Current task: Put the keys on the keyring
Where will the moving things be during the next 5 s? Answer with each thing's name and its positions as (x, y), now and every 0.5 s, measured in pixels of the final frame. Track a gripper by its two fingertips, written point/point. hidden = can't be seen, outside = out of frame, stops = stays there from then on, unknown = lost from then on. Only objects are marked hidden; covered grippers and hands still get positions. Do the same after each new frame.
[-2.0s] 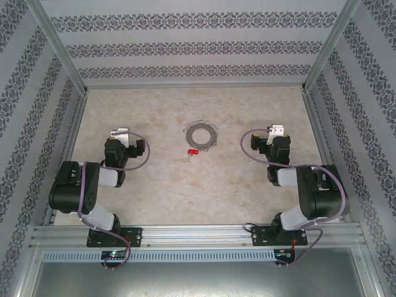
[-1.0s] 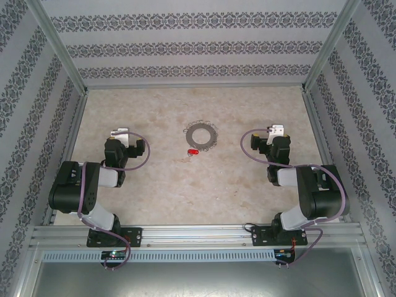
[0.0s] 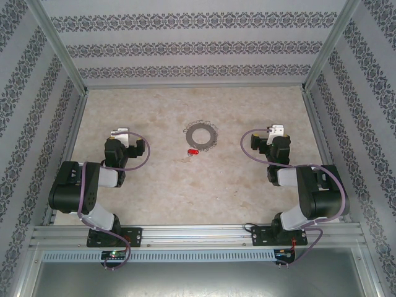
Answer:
robot's left gripper: (119, 136)/(140, 137) (119, 136)/(140, 137) (120, 136)/(140, 137) (119, 135)/(140, 136) (119, 123)/(139, 120) (164, 136)/(180, 137) (173, 138)/(189, 140) (176, 136)/(190, 138) stops
robot's right gripper: (257, 134)/(278, 134) (257, 134)/(278, 134) (257, 134)/(278, 134) (259, 132)/(280, 132) (252, 126)/(274, 126) (221, 125)/(239, 121) (216, 127)/(228, 123) (216, 125)/(224, 123) (215, 129)/(223, 127) (215, 130)/(220, 128) (214, 131)/(220, 130)

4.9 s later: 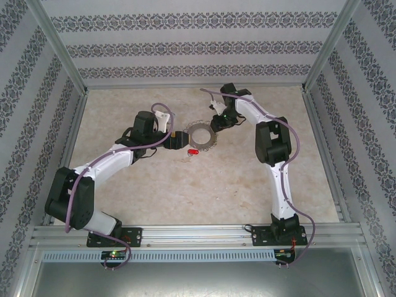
metal disc with keyrings: (201, 135) (201, 135) (201, 135) (200, 137) (193, 138) (192, 141) (192, 164) (195, 175) (196, 178) (196, 180) (196, 182)
key with red tag: (192, 152) (192, 152) (192, 152) (192, 153) (186, 158) stops
robot's left gripper: (177, 134)/(190, 137) (176, 134)/(190, 136) (176, 134)/(190, 136) (176, 133)/(190, 136) (176, 131)/(188, 134) (170, 127)/(181, 131) (183, 152)/(188, 166) (187, 168)/(189, 180) (192, 168)/(193, 176) (195, 169)/(195, 174) (195, 172)/(195, 173)
robot's right gripper: (215, 130)/(220, 129) (216, 132)/(219, 130) (216, 131)/(218, 131) (217, 134)/(217, 134) (207, 132)/(207, 132) (200, 131)/(200, 131) (197, 149)/(197, 149) (199, 172)/(199, 172) (198, 174)/(198, 174) stops

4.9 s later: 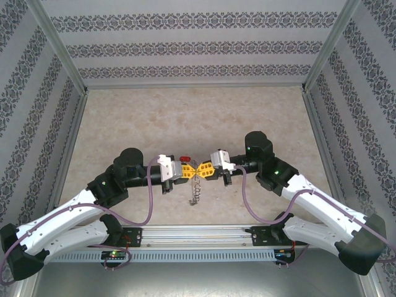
metal disc with keyrings: (196, 182) (196, 182) (196, 182) (195, 182) (194, 182) (191, 184) (180, 177) (156, 171) (152, 173) stops
robot's left gripper: (195, 172)/(195, 173) (193, 171)/(193, 172) (193, 172)/(193, 172) (191, 171)/(192, 176) (190, 171)/(191, 176) (190, 174)/(190, 175) (176, 169)/(176, 170) (152, 163)/(152, 163) (146, 164)/(147, 165) stops
robot's right gripper: (196, 174)/(196, 174) (197, 175)/(197, 170) (197, 173)/(197, 173) (195, 174)/(195, 174) (193, 176)/(193, 176) (193, 179)/(192, 173) (199, 162)/(202, 152) (188, 154)/(192, 147) (179, 158)/(181, 154) (182, 160)/(183, 158) (181, 161)/(183, 159)

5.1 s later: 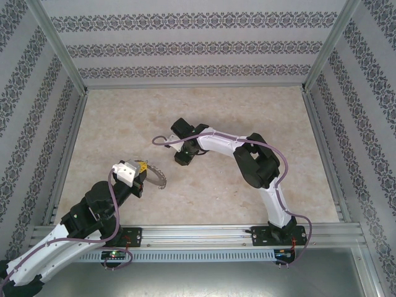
metal disc with keyrings: (150, 174) (150, 174) (150, 173) (156, 176) (171, 181) (185, 188) stops
key with red tag: hidden hidden hidden (187, 164) (189, 163) (190, 177) (189, 179) stops
robot's left gripper: (145, 164)/(146, 164) (145, 164)/(146, 165) (145, 164)/(145, 165) (150, 166)/(150, 166) (170, 173)/(170, 174) (182, 178)/(182, 179) stops
robot's right gripper: (180, 161)/(182, 159) (180, 160)/(181, 160) (184, 162)/(184, 162) (188, 160)/(188, 160) (192, 166)/(192, 166) (193, 175)/(193, 175) (191, 178)/(191, 178) (191, 179)/(191, 179) (191, 180)/(191, 180) (191, 178)/(191, 178) (190, 177)/(190, 177)

